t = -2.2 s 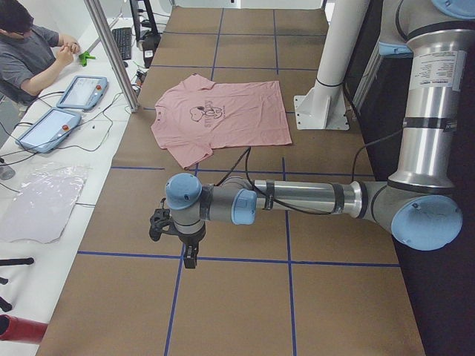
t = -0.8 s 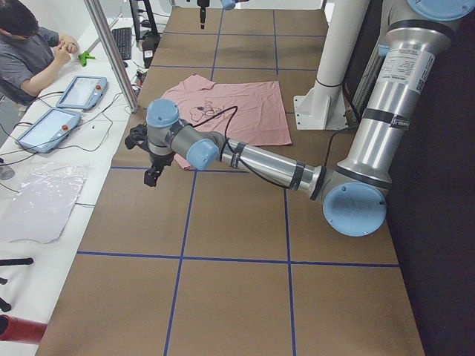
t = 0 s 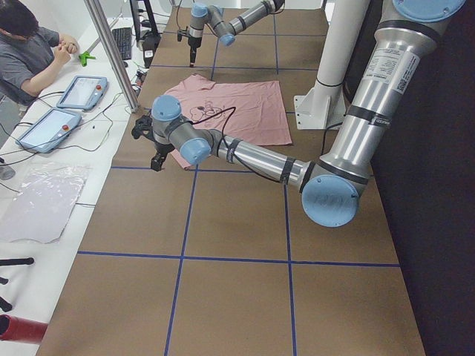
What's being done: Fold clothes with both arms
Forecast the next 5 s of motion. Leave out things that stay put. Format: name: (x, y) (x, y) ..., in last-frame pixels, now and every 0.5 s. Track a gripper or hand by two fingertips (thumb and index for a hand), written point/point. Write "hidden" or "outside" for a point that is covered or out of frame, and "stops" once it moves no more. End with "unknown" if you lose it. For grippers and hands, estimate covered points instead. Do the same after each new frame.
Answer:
robot's left gripper: (159, 169)/(170, 151) (158, 168)/(169, 150) (158, 168)/(169, 150) (158, 167)/(170, 150) (158, 166)/(169, 148) (157, 166)/(169, 148) (157, 165)/(168, 147) (157, 164)/(168, 146) (156, 162)/(167, 144) stops
robot's right gripper: (191, 67)/(191, 59) (193, 75)/(193, 67) (194, 78)/(193, 71) (193, 77)/(193, 75) (191, 75)/(191, 75) (188, 80)/(188, 80) (185, 94)/(185, 93) (185, 98)/(185, 93) (191, 93)/(191, 85) (198, 88)/(200, 81) (200, 89)/(201, 84)

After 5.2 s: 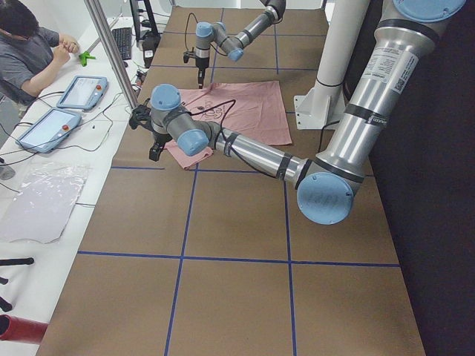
robot's left gripper: (156, 159)/(167, 140) (156, 158)/(167, 140) (156, 158)/(167, 140) (156, 158)/(167, 140) (157, 159)/(167, 141) (157, 159)/(167, 141) (157, 159)/(167, 141) (157, 159)/(166, 141) (164, 155)/(170, 137) (173, 166)/(177, 151) (179, 171)/(183, 157)
robot's right gripper: (200, 89)/(201, 86) (201, 89)/(201, 88) (201, 90)/(201, 87) (201, 91)/(202, 86) (201, 89)/(201, 89) (202, 89)/(202, 89) (209, 95)/(209, 95) (210, 97)/(210, 93) (205, 88)/(207, 81) (203, 69)/(204, 60) (202, 61)/(204, 53)

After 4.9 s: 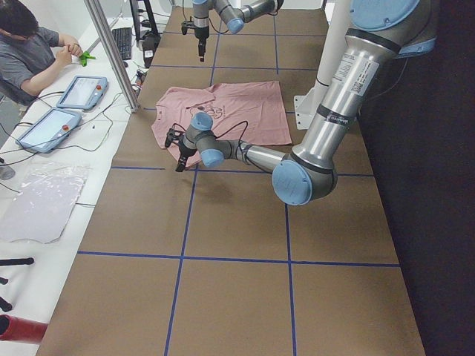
hand on the left: (66, 47)/(70, 47) (66, 48)/(70, 48) (66, 49)/(70, 49) (66, 49)/(70, 49) (66, 49)/(70, 49) (58, 49)/(62, 50) (50, 47)/(54, 47) (47, 47)/(52, 47) (47, 48)/(52, 48) (50, 50)/(55, 51) (58, 55)/(64, 59)
hand on the right: (70, 47)/(74, 54) (70, 48)/(74, 54) (70, 48)/(74, 55) (70, 48)/(74, 55) (70, 48)/(74, 55) (60, 46)/(65, 52) (51, 44)/(55, 50) (48, 44)/(52, 50) (47, 44)/(52, 50) (50, 47)/(56, 54) (61, 57)/(68, 63)
robot's left gripper: (177, 171)/(181, 156) (182, 171)/(186, 158) (184, 170)/(187, 160) (185, 165)/(185, 165) (185, 142)/(185, 141) (186, 125)/(187, 125) (186, 122)/(186, 121) (188, 121)/(188, 118) (198, 115)/(198, 101) (223, 118)/(223, 103) (237, 124)/(236, 109)
robot's right gripper: (202, 62)/(203, 53) (202, 61)/(204, 53) (202, 61)/(204, 53) (202, 61)/(203, 53) (202, 61)/(203, 53) (202, 61)/(203, 53) (202, 62)/(204, 53) (203, 62)/(205, 54) (207, 63)/(209, 55) (233, 67)/(235, 60) (260, 76)/(262, 69)

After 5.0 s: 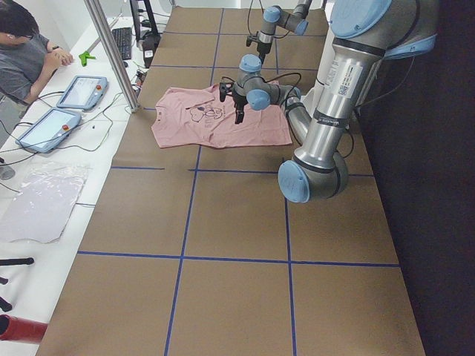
hand on the left: (59, 55)/(65, 59) (58, 54)/(64, 59) (59, 53)/(64, 58) (59, 53)/(65, 57) (57, 50)/(61, 54) (39, 43)/(38, 43) (27, 38)/(22, 36) stops
robot's left gripper: (237, 124)/(236, 109) (238, 123)/(237, 108) (238, 123)/(237, 108) (238, 124)/(237, 109) (238, 123)/(237, 108) (239, 123)/(238, 109) (258, 125)/(254, 111) (292, 132)/(284, 120) (296, 141)/(288, 130) (296, 144)/(288, 133) (295, 145)/(287, 135)
robot's right gripper: (261, 77)/(263, 70) (273, 83)/(274, 75) (275, 84)/(275, 76) (275, 84)/(276, 76) (275, 84)/(276, 80) (276, 82)/(276, 82) stops

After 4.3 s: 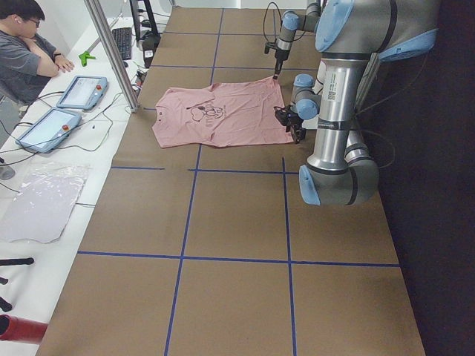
pink T-shirt: (223, 115) (223, 115) (223, 115) (224, 115) (225, 113) (225, 112) (233, 110) (241, 108) (236, 110) (229, 112) (223, 114)
robot's left gripper: (296, 143)/(288, 133) (295, 144)/(287, 135) (294, 145)/(287, 137) (290, 141)/(289, 140) (288, 138)/(288, 138) (290, 124)/(290, 124) (300, 105)/(300, 105) (299, 102)/(299, 101) (264, 110)/(264, 109) (235, 121)/(234, 121) (207, 134)/(207, 133)
robot's right gripper: (274, 79)/(274, 79) (274, 79)/(274, 79) (274, 78)/(274, 78) (273, 78)/(273, 78) (273, 77)/(273, 77) (277, 71)/(277, 71) (294, 58)/(294, 57) (290, 56)/(290, 56) (254, 59)/(254, 58) (228, 64)/(228, 64) (213, 70)/(213, 70)

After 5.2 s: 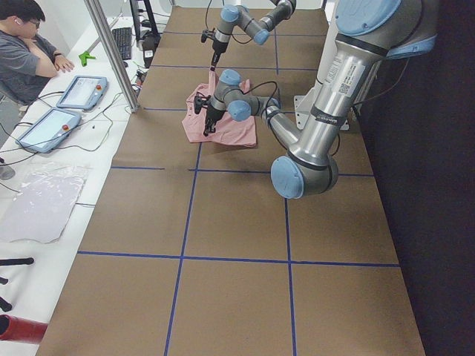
robot's left gripper: (202, 137)/(202, 137) (196, 138)/(196, 137) (195, 137)/(195, 137) (194, 137)/(194, 135) (195, 139)/(194, 126) (201, 128)/(200, 114) stops
robot's right gripper: (209, 71)/(209, 71) (197, 75)/(197, 75) (193, 77)/(193, 76) (193, 78)/(193, 77) (195, 80)/(199, 74) (220, 78)/(224, 71) (239, 83)/(243, 76) (243, 87)/(246, 79) (244, 88)/(247, 82) (244, 86)/(245, 83) (245, 83)/(246, 83)

